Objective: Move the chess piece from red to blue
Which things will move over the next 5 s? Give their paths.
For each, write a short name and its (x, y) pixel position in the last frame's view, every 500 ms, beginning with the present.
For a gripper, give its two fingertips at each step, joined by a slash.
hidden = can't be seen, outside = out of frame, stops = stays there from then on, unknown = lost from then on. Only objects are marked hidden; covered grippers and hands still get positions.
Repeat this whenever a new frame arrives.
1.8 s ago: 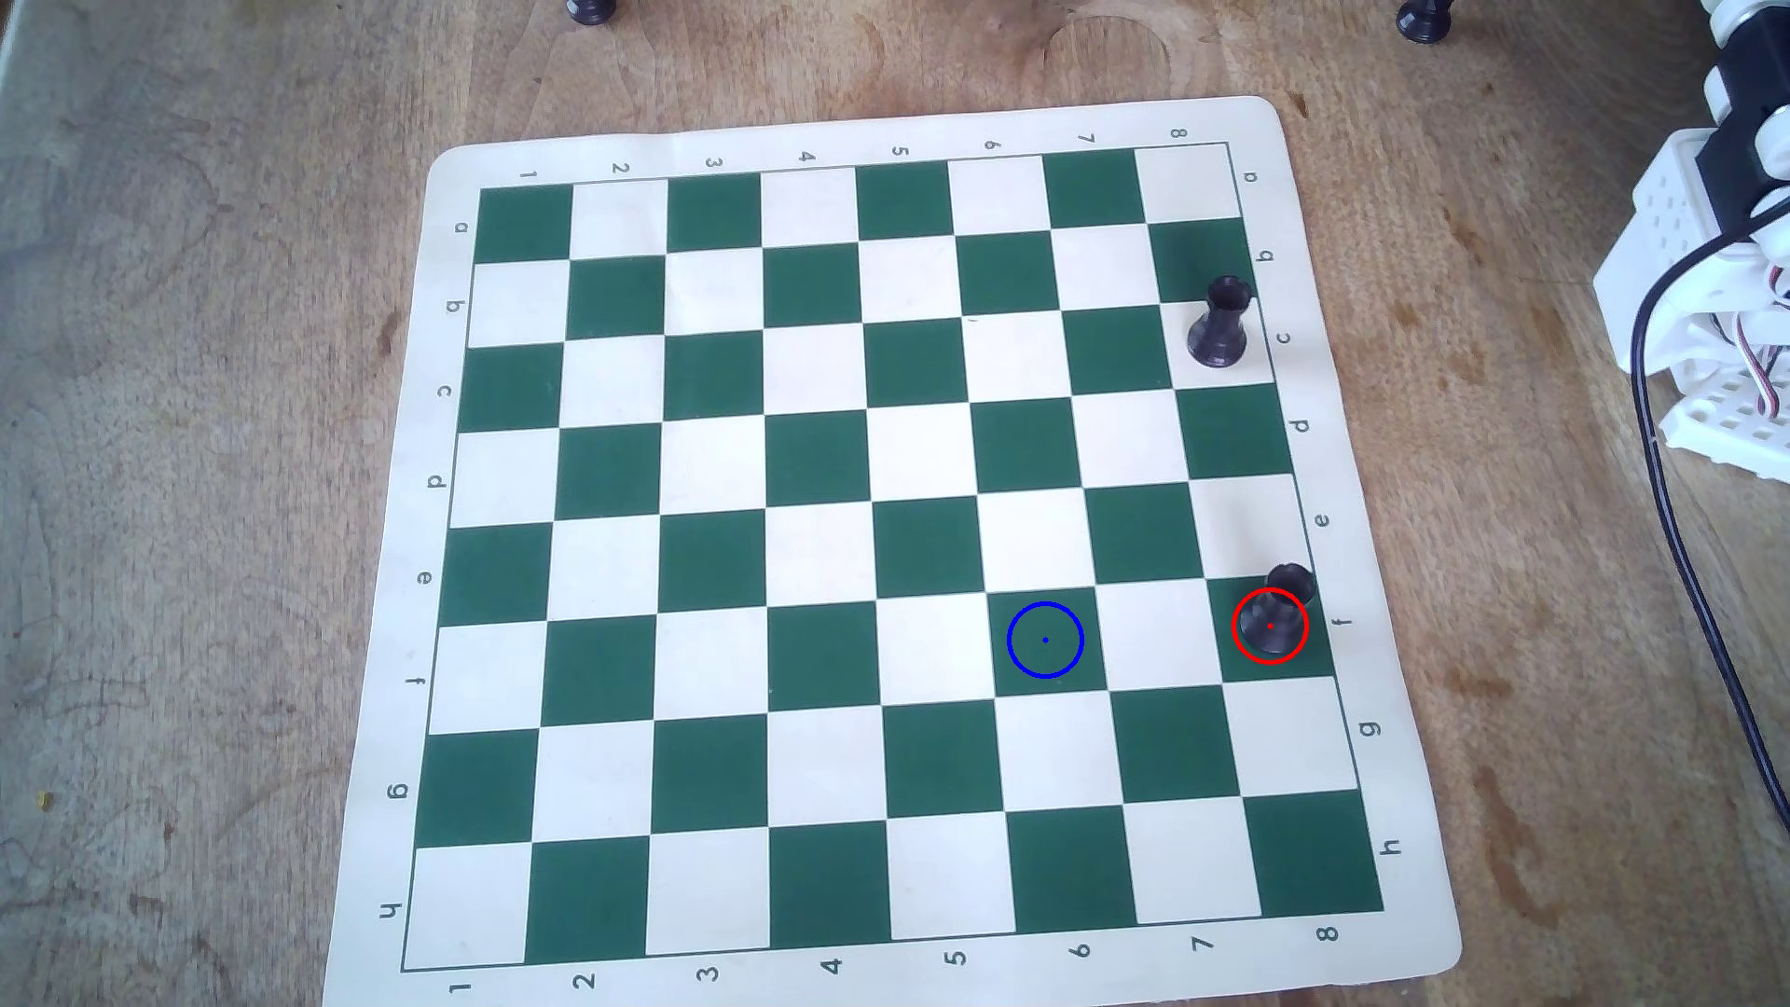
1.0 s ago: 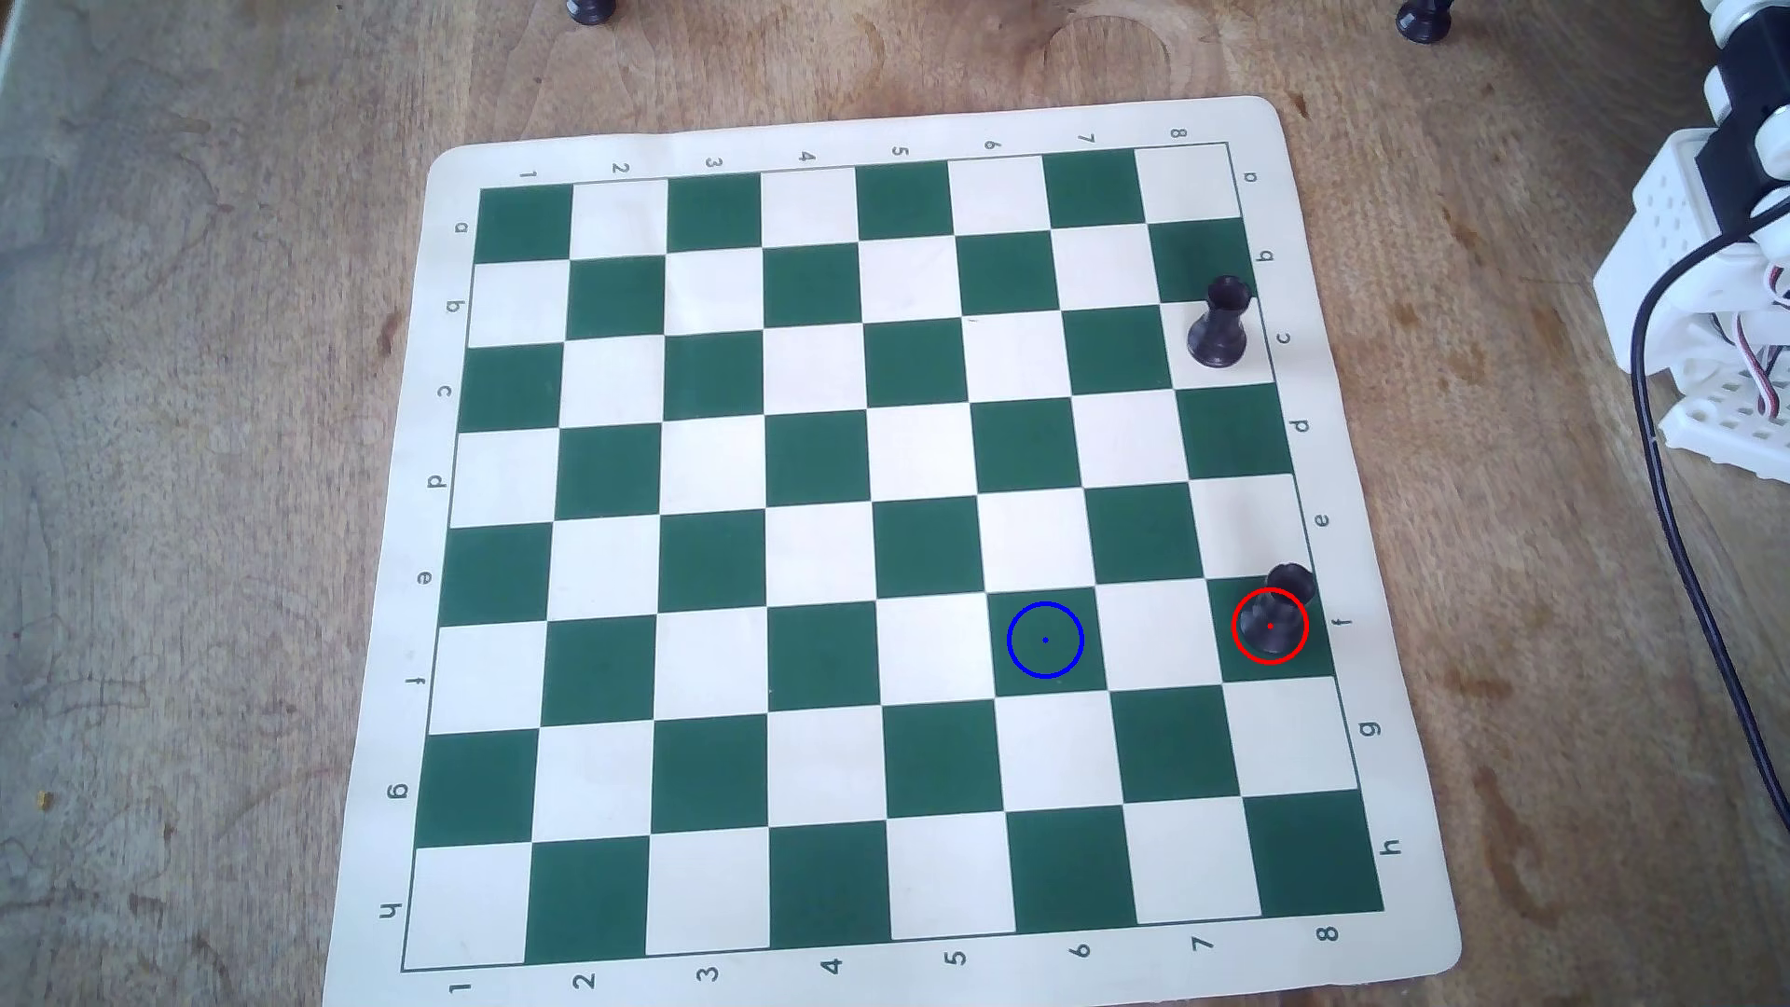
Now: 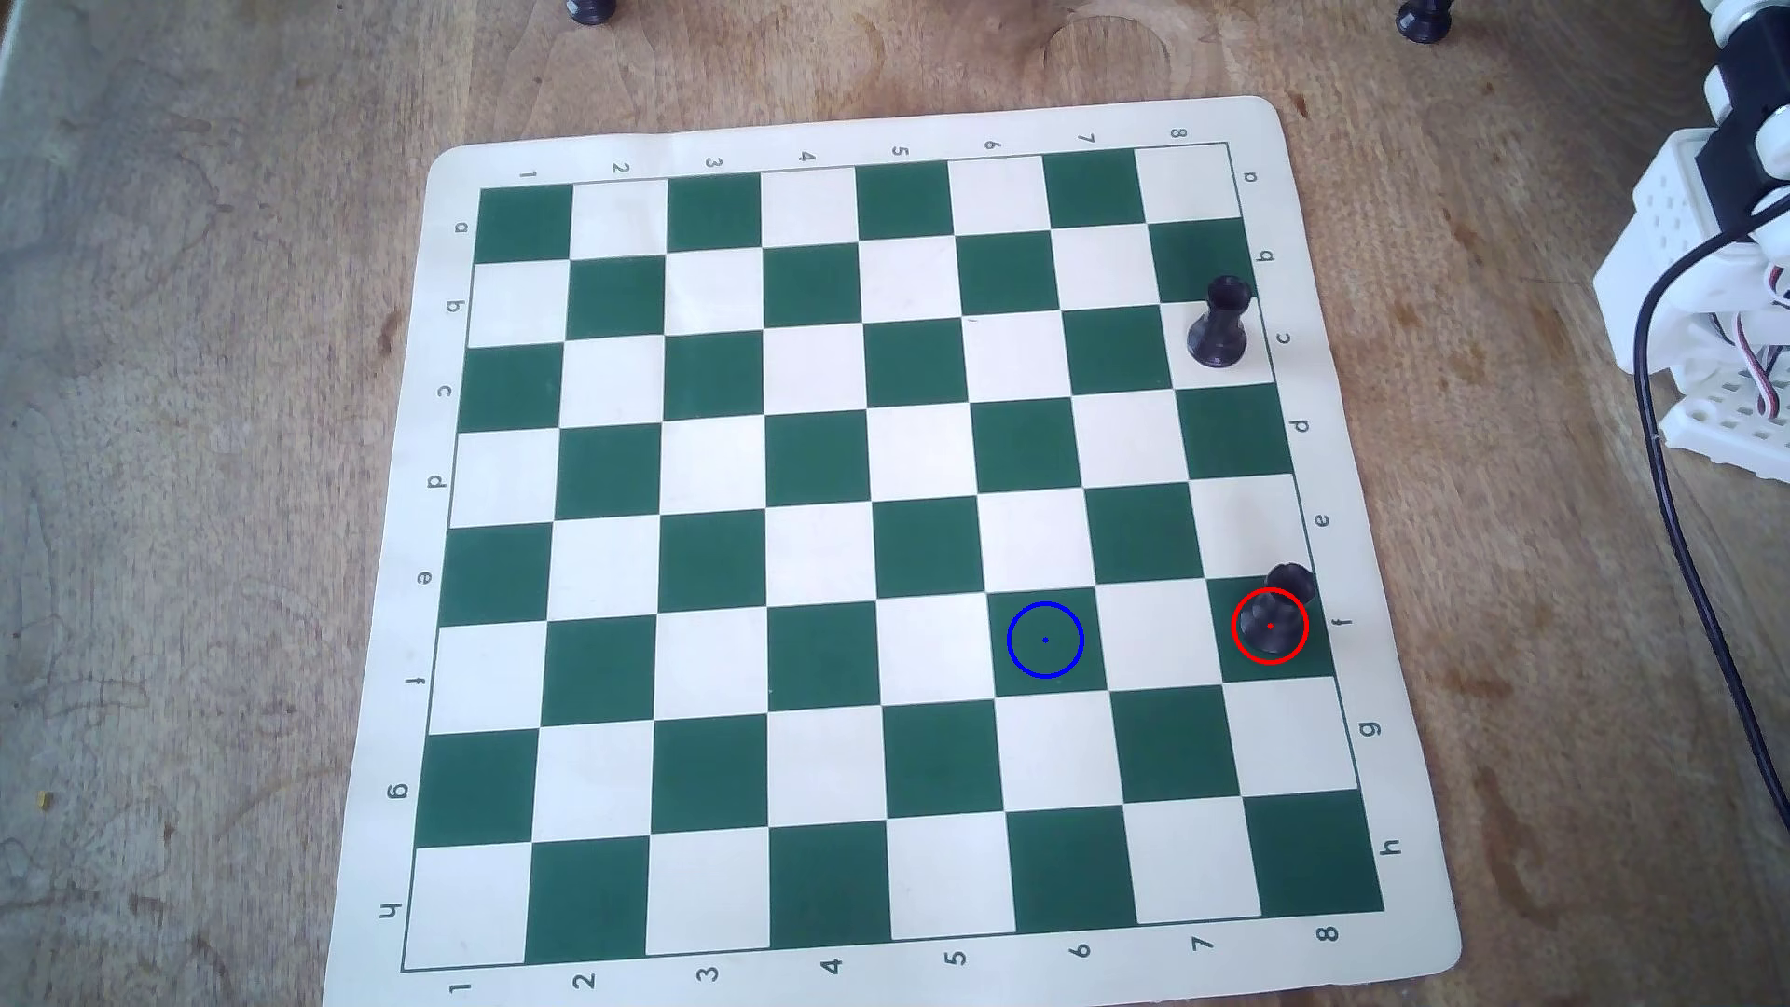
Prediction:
gripper: outside outside outside (1257, 0)/outside (1467, 312)/(1453, 237) (1412, 459)/(1398, 388) (1380, 557)/(1367, 496) (1322, 613)/(1308, 545) (1271, 623)/(1259, 559) (1252, 611)/(1244, 559) (1260, 625)/(1252, 578)

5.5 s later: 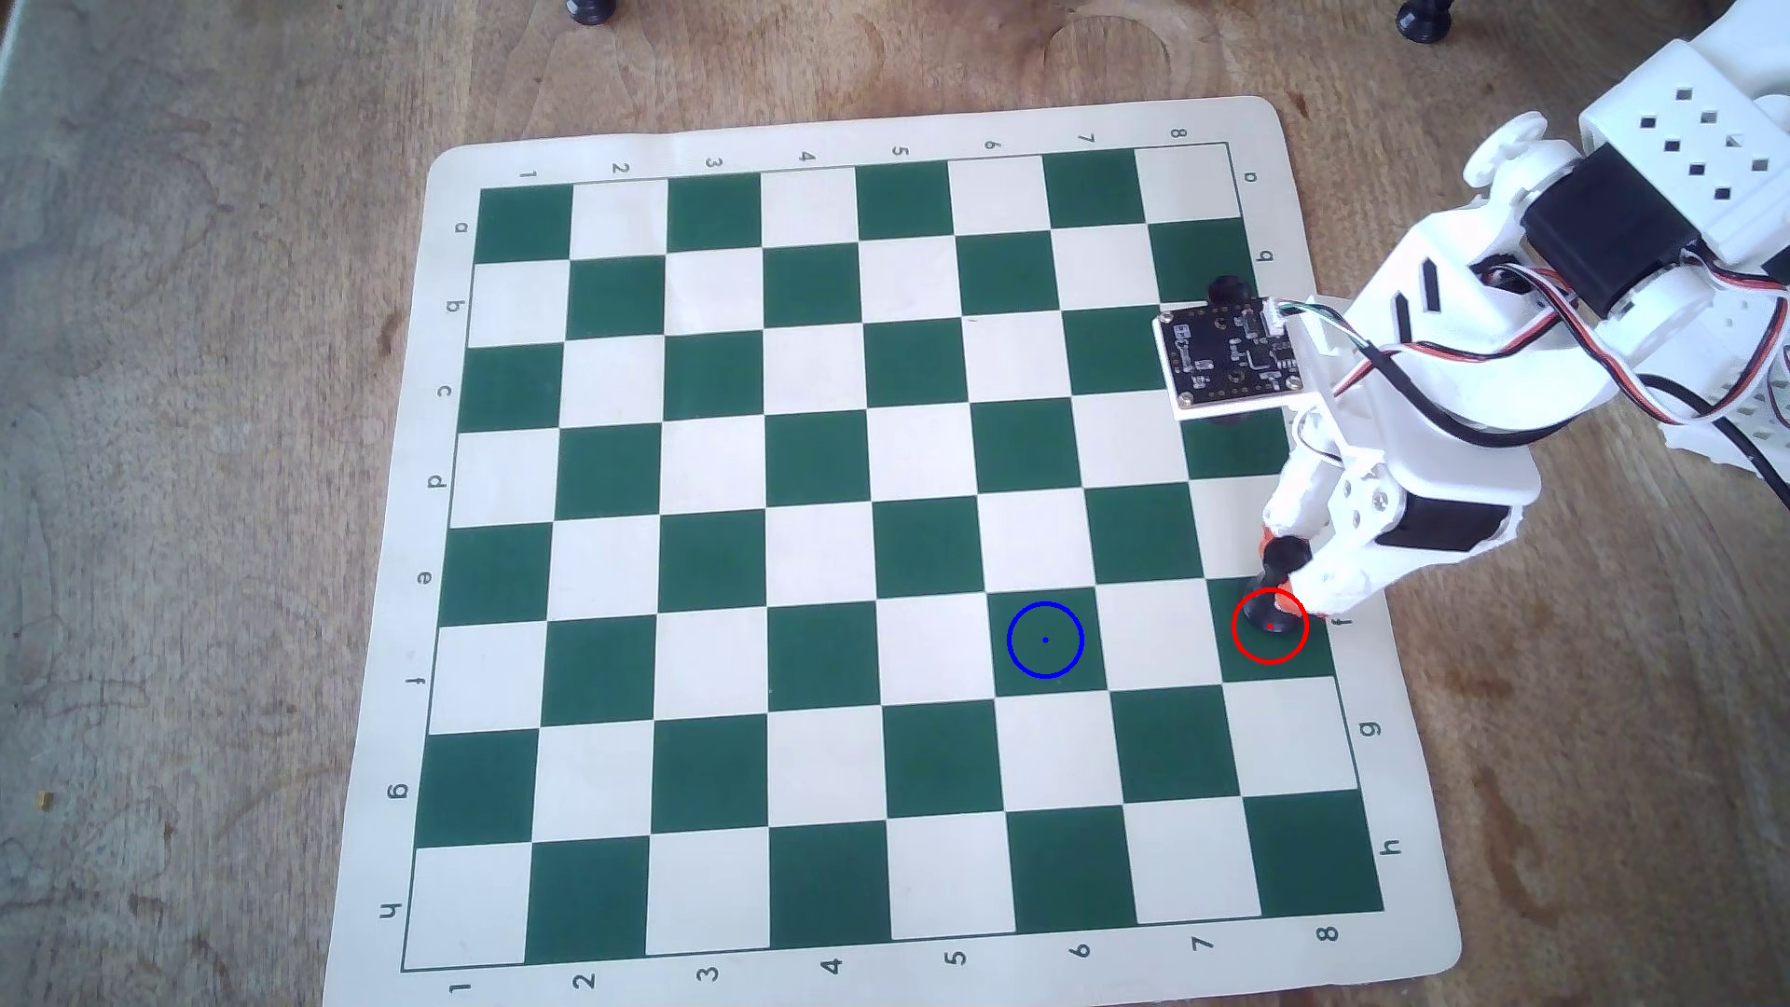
black rook chess piece: (1275, 590) (1184, 587) (1094, 585) (1043, 613) (1037, 622) stops
gripper: (1269, 620)/(1266, 603) (1269, 563)/(1266, 545) (1086, 617)/(1085, 599) (1026, 629)/(1028, 612) (1023, 656)/(1024, 639) (1022, 655)/(1028, 593) (1077, 533)/(1078, 499) (1336, 358)/(1336, 358) (1227, 15)/(1226, 15) outside outside

